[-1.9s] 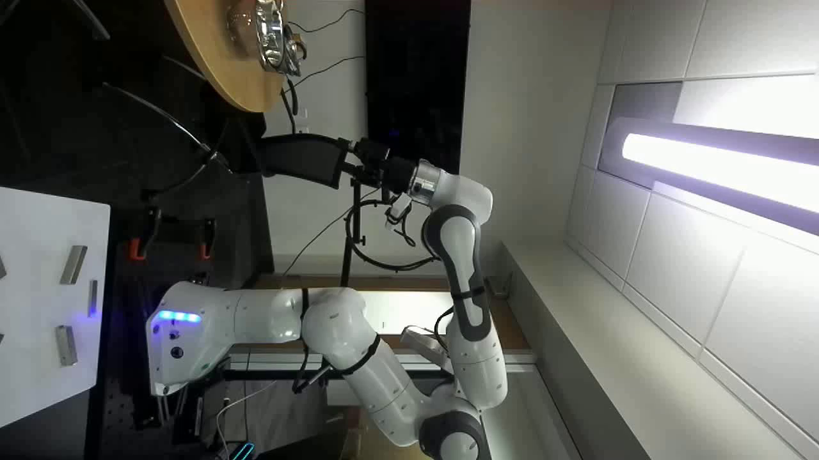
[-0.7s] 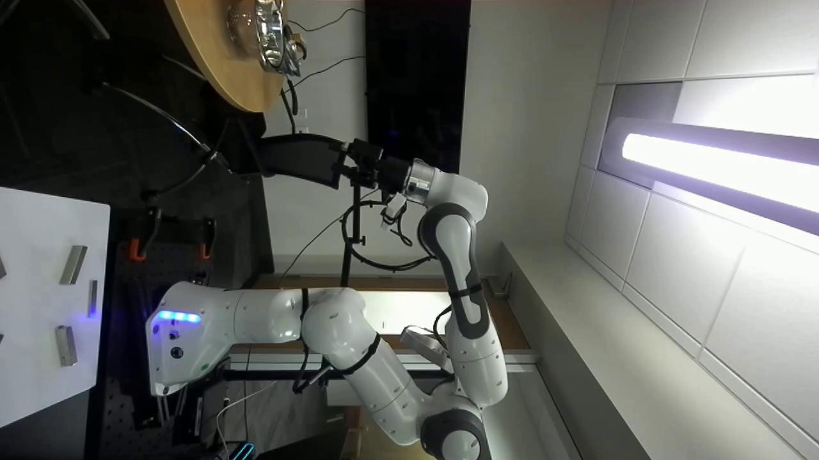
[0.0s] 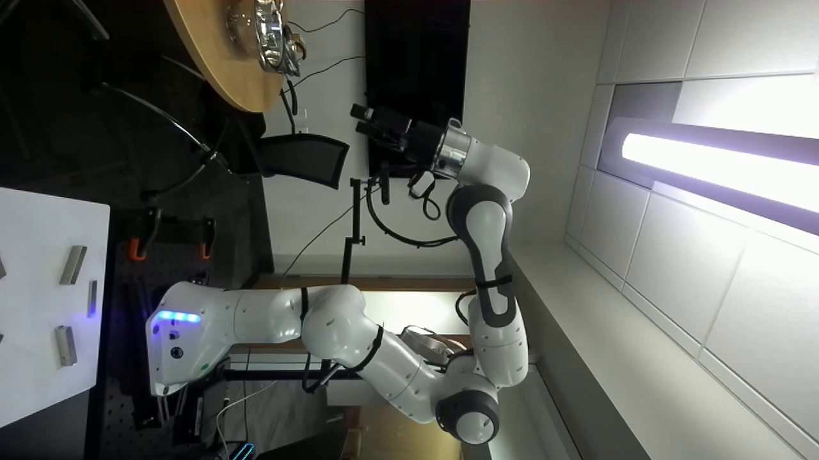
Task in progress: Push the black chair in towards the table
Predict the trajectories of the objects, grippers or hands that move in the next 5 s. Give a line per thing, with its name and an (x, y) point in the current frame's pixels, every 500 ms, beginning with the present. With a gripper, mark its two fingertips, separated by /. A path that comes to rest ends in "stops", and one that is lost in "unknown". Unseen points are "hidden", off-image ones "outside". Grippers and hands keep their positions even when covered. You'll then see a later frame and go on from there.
gripper: (358, 124)/(353, 109) (359, 57)/(350, 45) outside outside outside outside outside outside outside outside outside

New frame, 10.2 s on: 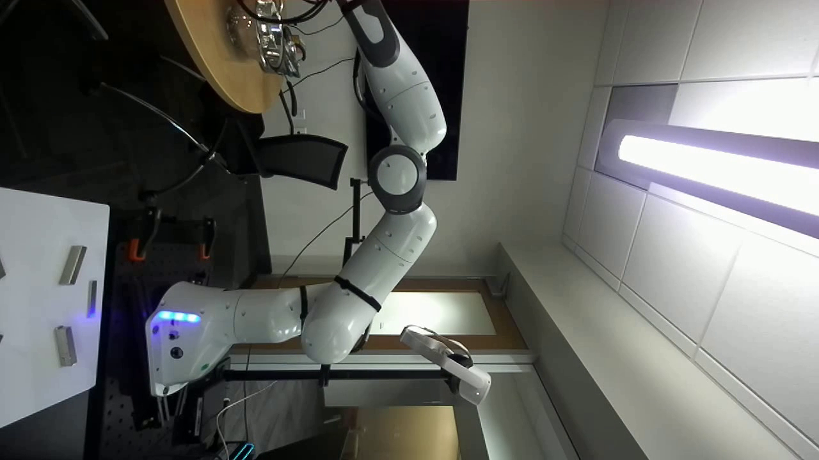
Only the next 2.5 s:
gripper: outside outside outside outside (358, 39)/(356, 0) (354, 51)/(353, 12)

